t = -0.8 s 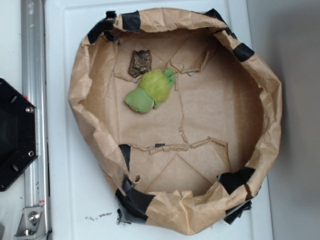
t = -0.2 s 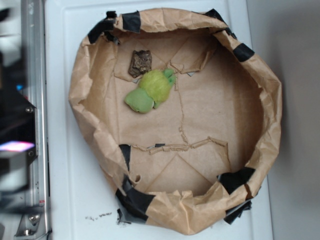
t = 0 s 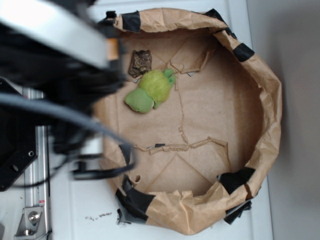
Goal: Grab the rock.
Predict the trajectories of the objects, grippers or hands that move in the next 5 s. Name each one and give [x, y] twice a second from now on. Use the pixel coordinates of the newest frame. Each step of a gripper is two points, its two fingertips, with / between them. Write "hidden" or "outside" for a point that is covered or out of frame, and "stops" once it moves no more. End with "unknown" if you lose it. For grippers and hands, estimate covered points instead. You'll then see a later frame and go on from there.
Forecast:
green plush toy: [150, 91] [150, 91] [150, 91] [150, 91] [150, 91] hidden [150, 91] [150, 91] [150, 91] [150, 91] [146, 98]
robot gripper: [90, 133]/[90, 73] [156, 110]/[130, 67] [163, 89]/[132, 55] [160, 81]/[129, 49] [164, 82]/[129, 52] [172, 80]/[134, 53] [178, 73]/[140, 49] [174, 70]/[139, 48] [165, 71]/[133, 49] [156, 71]/[128, 50] [149, 78]/[126, 61]

